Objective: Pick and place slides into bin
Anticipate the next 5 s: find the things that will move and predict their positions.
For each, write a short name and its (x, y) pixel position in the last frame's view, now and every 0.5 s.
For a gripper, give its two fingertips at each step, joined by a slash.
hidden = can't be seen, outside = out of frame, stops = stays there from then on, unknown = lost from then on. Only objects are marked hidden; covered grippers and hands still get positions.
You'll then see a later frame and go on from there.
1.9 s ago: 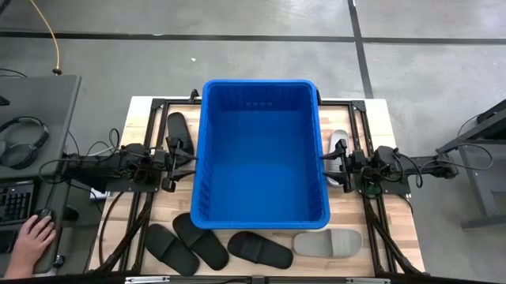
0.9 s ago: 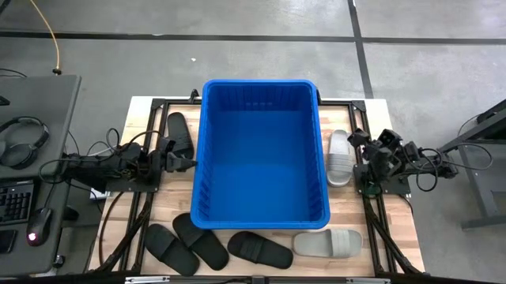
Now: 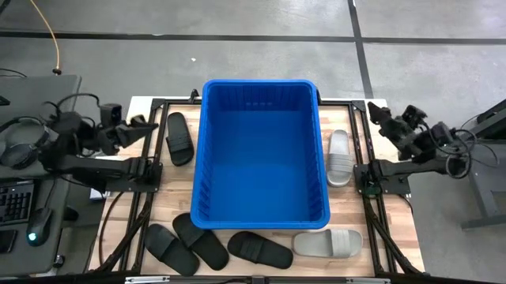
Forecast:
robot's left gripper: (161, 124)/(154, 129) (176, 105)/(175, 113) (154, 87)/(162, 94) (170, 86)/(174, 95) (206, 88)/(199, 101) (185, 58)/(187, 64) (184, 83)/(188, 87) (177, 96)/(184, 101) (184, 114)/(190, 119) (179, 118)/(186, 121) (181, 122)/(189, 124)
robot's right gripper: (372, 108)/(366, 102) (348, 101)/(350, 93) (330, 105)/(337, 95) (328, 100)/(335, 91) (328, 100)/(335, 91) (327, 100)/(334, 92) (326, 103)/(334, 94) (326, 105)/(333, 96) (324, 109)/(331, 100) stops

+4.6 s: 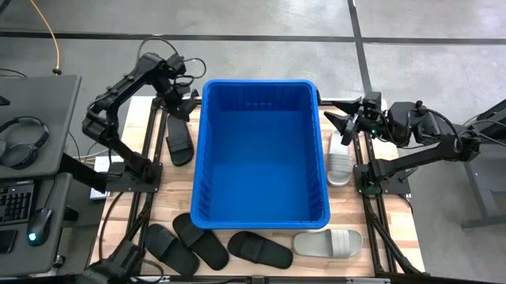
robot's left gripper: (181, 120)/(188, 122) (181, 122)/(189, 124) (181, 121)/(187, 124) (182, 122)/(190, 124) (183, 122)/(191, 123) (181, 121)/(186, 125) (186, 123)/(188, 127) (186, 133)/(187, 137) stops

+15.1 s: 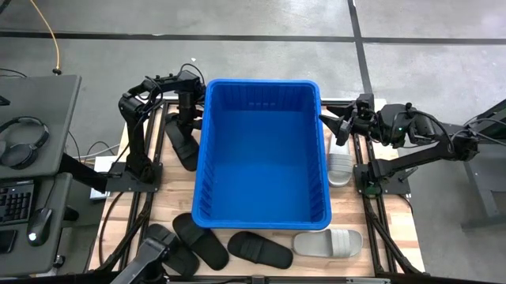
black slide sandal: (183, 143) (181, 136) (182, 116) (182, 105) (180, 96) (172, 89) (170, 88) (171, 76) (170, 43) (190, 29) (230, 48)
robot's left gripper: (187, 140)/(187, 140) (187, 133)/(187, 133) (190, 116)/(190, 116) (190, 105)/(190, 105) (188, 96)/(188, 96) (181, 90)/(181, 90) (178, 88)/(178, 88) (175, 74)/(175, 74) (163, 40)/(163, 40) (180, 25)/(180, 25) (222, 46)/(222, 46)

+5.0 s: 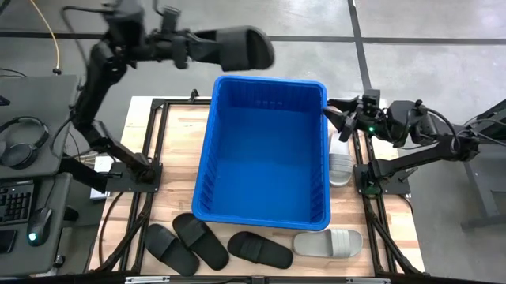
black slide sandal: (230, 48) (259, 71) (266, 90) (273, 109) (277, 124) (277, 136) (277, 142) (279, 144) (279, 146) (277, 149) (280, 154)
robot's left gripper: (222, 46)/(222, 46) (255, 68)/(255, 68) (273, 93)/(273, 93) (279, 105)/(279, 105) (285, 120)/(285, 120) (285, 131)/(285, 131) (284, 136)/(284, 136) (285, 136)/(285, 136) (289, 141)/(289, 141) (285, 141)/(285, 141) (285, 147)/(289, 146)
robot's right gripper: (323, 108)/(329, 100) (336, 102)/(341, 95) (335, 105)/(340, 97) (341, 103)/(345, 95) stops

